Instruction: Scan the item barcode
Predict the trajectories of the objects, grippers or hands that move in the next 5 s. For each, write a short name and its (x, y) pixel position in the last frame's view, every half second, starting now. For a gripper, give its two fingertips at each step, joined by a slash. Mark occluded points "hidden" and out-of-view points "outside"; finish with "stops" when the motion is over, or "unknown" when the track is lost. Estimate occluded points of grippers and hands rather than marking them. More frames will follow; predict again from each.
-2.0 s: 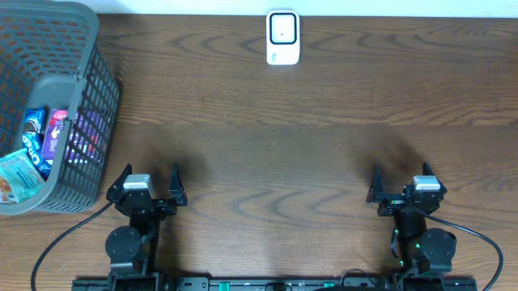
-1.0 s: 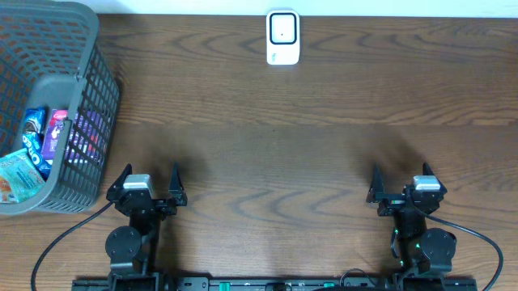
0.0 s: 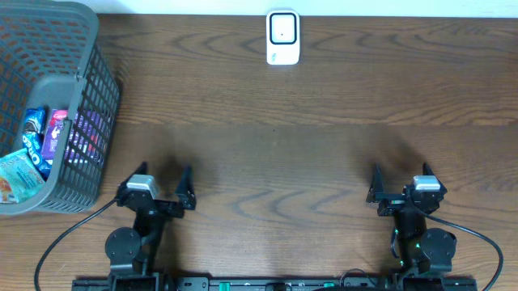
purple and red packet: (73, 136) (73, 136) (73, 136) (73, 136) (73, 136) (73, 136) (73, 136) (73, 136) (63, 112) (89, 57) (289, 87)
left gripper: (146, 162)/(189, 165) (145, 123)/(191, 138) (97, 50)/(144, 64) (36, 13)/(70, 25) (6, 36)/(28, 49) (19, 55)/(47, 68) (42, 89)/(65, 92) (53, 106)/(71, 107) (44, 90)/(59, 95) (81, 50)/(96, 62) (283, 73)/(296, 77)

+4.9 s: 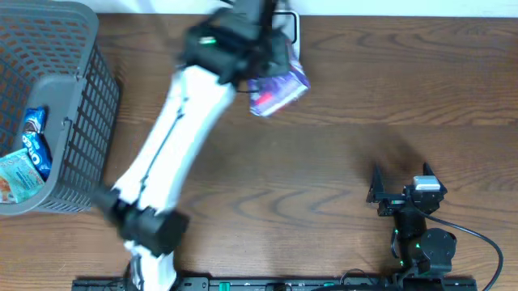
purple and red packet: (278, 83) (324, 99) stops
teal wipes packet: (18, 175) (18, 175) (18, 175) hidden hidden hidden hidden hidden hidden (207, 60) (278, 89)
left gripper: (271, 65)/(283, 69) (309, 84)/(323, 89) (212, 27)/(234, 42) (9, 49)/(36, 64) (11, 91)/(38, 100) (13, 133)/(39, 136) (17, 160)/(38, 159) (12, 138)/(25, 140) (66, 81)/(77, 91) (208, 65)/(217, 77) (274, 90)/(286, 95)

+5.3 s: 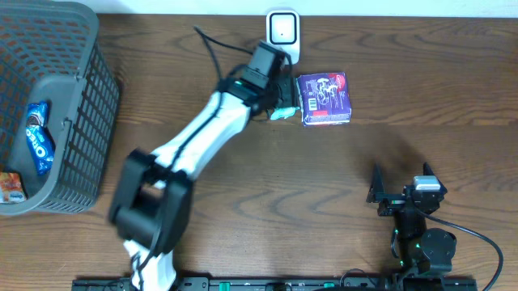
blue Oreo pack: (38, 137) hidden (38, 137) (38, 137) (46, 135) (29, 113) (129, 65) (231, 75) (264, 118) stops
left gripper: (275, 94)/(293, 97) (69, 28)/(99, 49) (8, 99)/(34, 107) (29, 124)/(53, 123) (40, 130)/(57, 127) (23, 104)/(34, 107) (124, 63)/(131, 75) (225, 75)/(235, 84) (238, 95)/(256, 99) (127, 42)/(145, 62) (4, 121)/(29, 128)

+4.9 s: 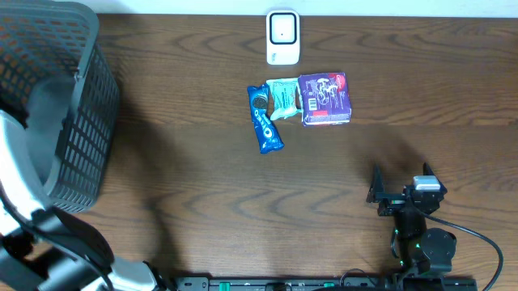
small orange packet: hidden hidden hidden hidden (36, 168) hidden (36, 168) hidden hidden (174, 39) (223, 94)
left gripper: (0, 109)/(24, 120) (15, 155)/(43, 151) (12, 175)/(39, 169) (18, 171)/(39, 163) (17, 128)/(41, 127) (11, 86)/(35, 96) (29, 146)/(52, 142) (26, 157)/(41, 153) (6, 106)/(19, 110) (154, 43)/(161, 60) (219, 92)/(233, 97)

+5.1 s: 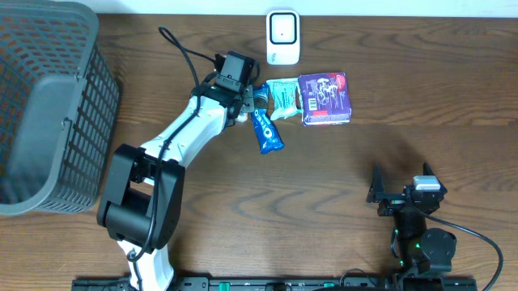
purple and red packet: (325, 99) (325, 99) (325, 99) (325, 99) (325, 99) (325, 99) (325, 99) (325, 99) (331, 98) (369, 98) (414, 101)
left gripper: (233, 107)/(249, 108) (223, 103)/(241, 116) (210, 105)/(215, 137) stops
right gripper: (376, 165)/(426, 162) (376, 165)/(426, 162) (376, 165)/(426, 162) (376, 165)/(426, 162) (376, 165)/(426, 162) (370, 162)/(415, 155) (364, 123)/(378, 111) (353, 98)/(348, 88) (346, 96)/(342, 90) (379, 95)/(378, 90) (395, 102)/(399, 95)

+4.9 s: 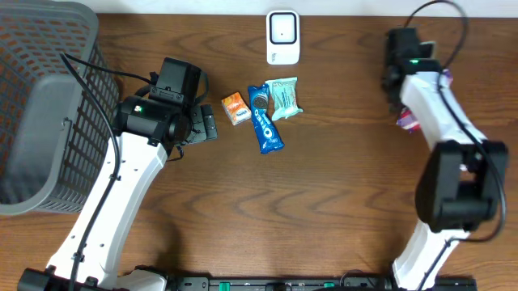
purple and red packet: (423, 100) (379, 106) stops
teal wipes packet: (284, 99) (284, 99) (284, 99) (284, 99) (286, 100) (303, 103) (330, 100) (306, 110) (311, 118) (310, 112) (309, 105)
right gripper: (406, 101)/(410, 95) (350, 103)/(356, 94) (347, 80)/(348, 62) (297, 95)/(293, 86) (282, 103)/(280, 95) (301, 109)/(301, 101) (319, 105)/(322, 99) (293, 116)/(298, 108) (293, 126)/(304, 118) (299, 116)/(304, 109) (306, 105)/(304, 100)

